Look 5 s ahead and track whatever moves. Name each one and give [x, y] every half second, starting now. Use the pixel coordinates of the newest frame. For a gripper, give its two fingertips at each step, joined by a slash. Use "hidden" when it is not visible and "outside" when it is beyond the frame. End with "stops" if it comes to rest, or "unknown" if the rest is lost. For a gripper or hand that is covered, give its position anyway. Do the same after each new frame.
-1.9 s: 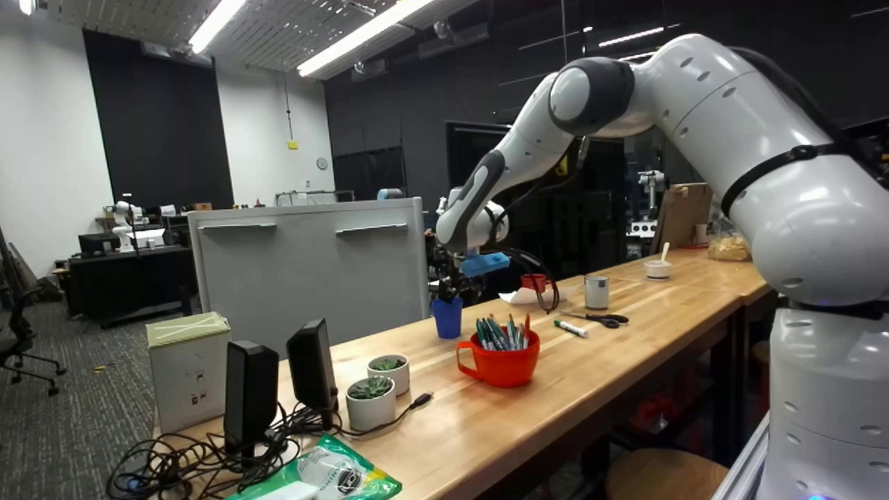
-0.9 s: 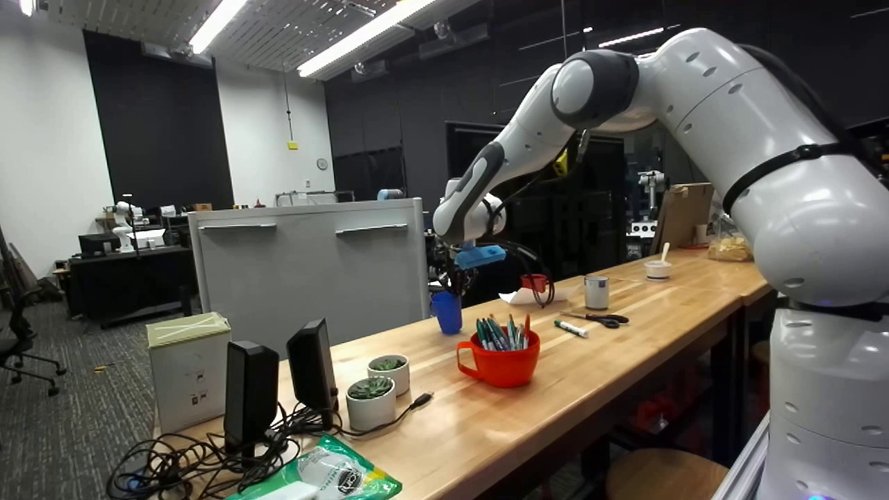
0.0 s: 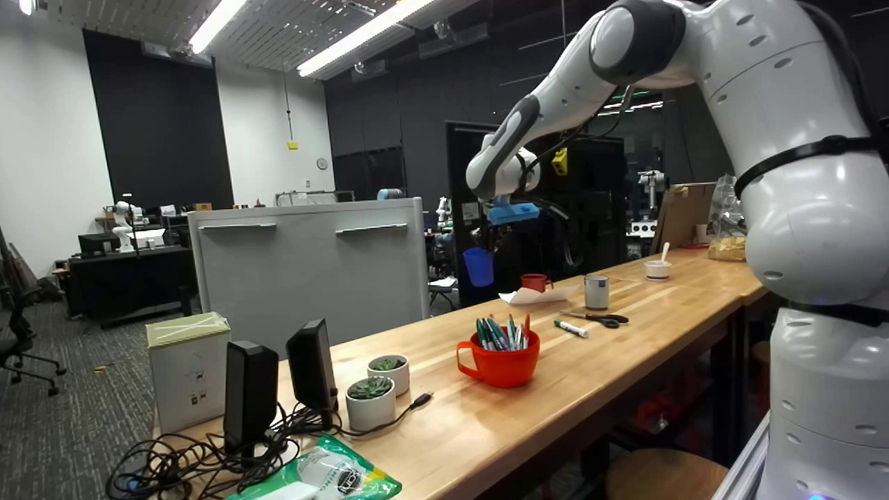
blue plastic cup: [478, 267] [514, 246] [518, 243] [532, 245] [556, 246] [583, 246] [607, 246] [626, 255] [633, 272] [636, 288] [632, 294]
gripper: [489, 260]/[487, 261] [526, 238]/[524, 239] [530, 237]/[528, 237] [541, 240]/[540, 240] [572, 240]/[571, 240] [598, 238]/[597, 238] [620, 239]/[618, 239] [640, 250]/[638, 250] [648, 268]/[646, 268] [651, 285]/[649, 284] [648, 291]/[646, 291]

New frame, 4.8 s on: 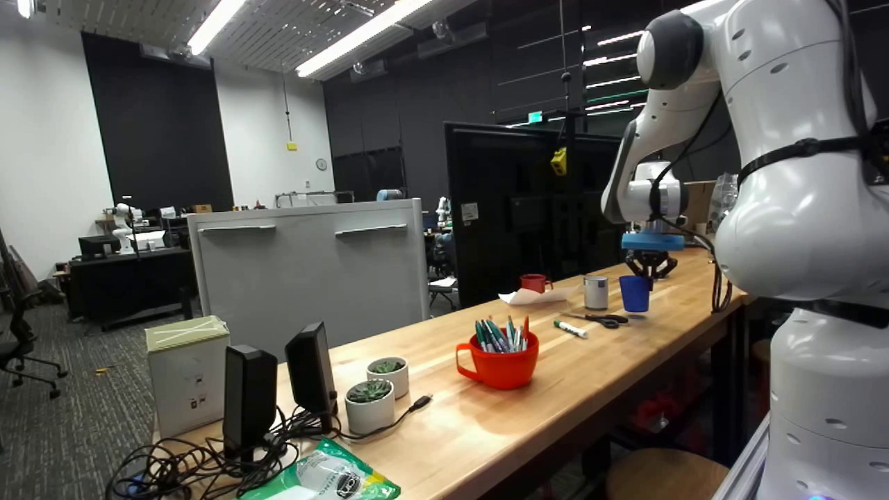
gripper: [650, 289]/[648, 289] [643, 292]/[641, 292] [646, 294]/[631, 292] [648, 283]/[617, 281] [622, 249]/[593, 253] [582, 227]/[559, 232] [583, 229]/[560, 234] [585, 237]/[562, 242] [592, 246]/[570, 252] [595, 252]/[578, 257] [594, 270]/[581, 273]

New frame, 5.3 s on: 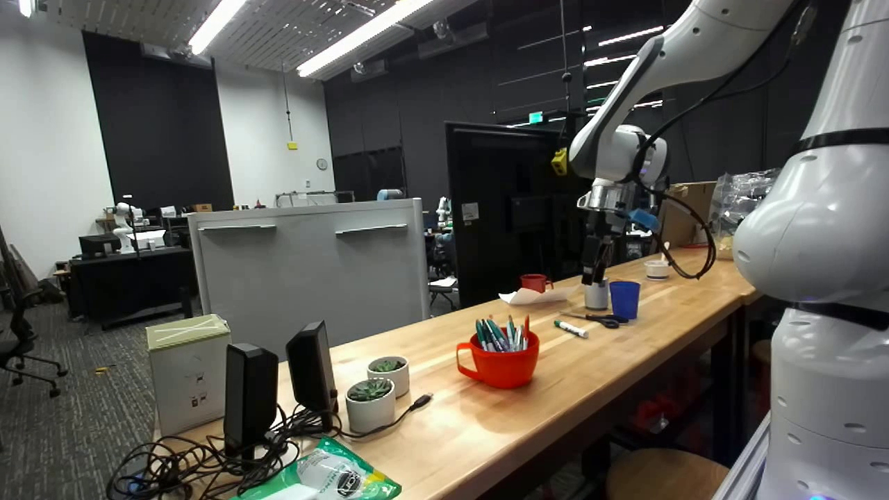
gripper: [595, 283]/[586, 285] [597, 292]/[589, 293] [595, 297]/[587, 298] [563, 297]/[558, 304] [519, 275]/[517, 288] [519, 274]/[517, 287] [519, 274]/[517, 287] [519, 274]/[517, 287] [519, 274]/[517, 287] [525, 267]/[510, 278] [526, 273]/[504, 284]

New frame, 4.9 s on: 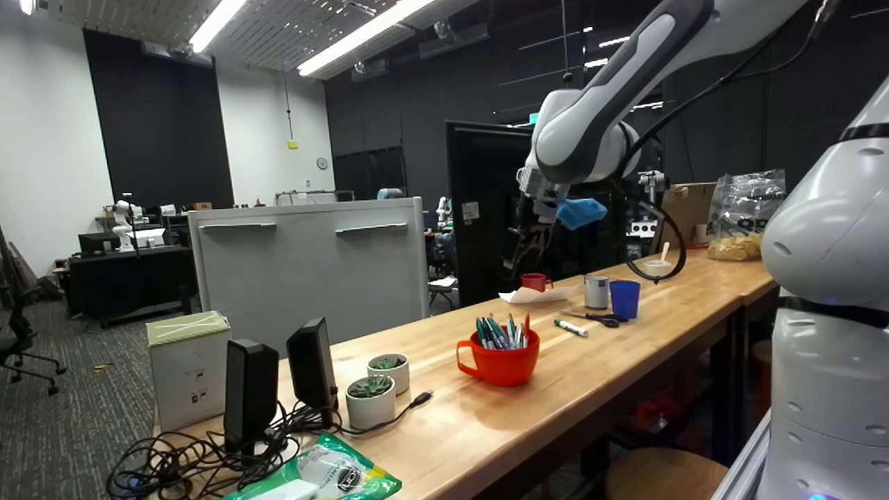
gripper: [528, 269]/[507, 280] [520, 289]/[496, 299] [514, 310]/[488, 319] [507, 321]/[478, 329] [502, 329]/[471, 334] [501, 336]/[471, 340] [500, 332]/[468, 333] [495, 327]/[462, 328] [491, 334]/[458, 335] stops

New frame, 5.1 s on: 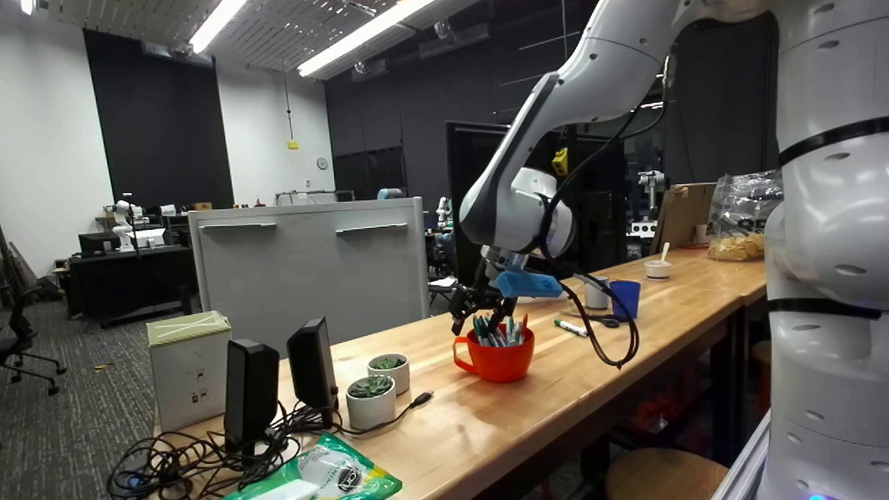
gripper: [487, 333]/[455, 335] [488, 329]/[456, 331] [488, 329]/[456, 331] [488, 329]/[456, 331] [488, 328]/[457, 330] [490, 332]/[458, 335] [488, 335]/[457, 338] [485, 337]/[454, 340] [481, 338]/[453, 341] [469, 339]/[459, 340] [467, 338]/[458, 338]

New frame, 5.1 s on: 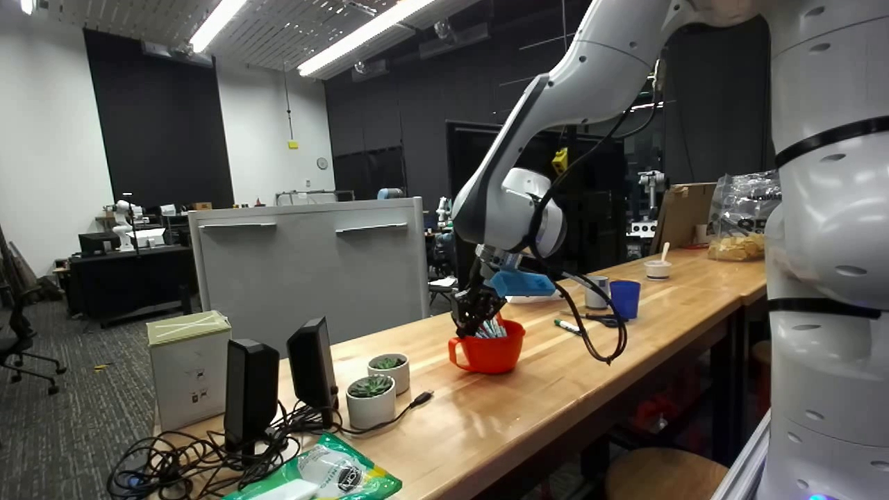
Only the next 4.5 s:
gripper: [467, 337]/[458, 338] [468, 335]/[459, 336] [465, 334]/[457, 335] [468, 333]/[458, 334] [476, 329]/[451, 332] [468, 330]/[453, 332] [459, 334]/[459, 335] [458, 334]/[449, 335] [464, 330]/[440, 334] [469, 327]/[439, 331]

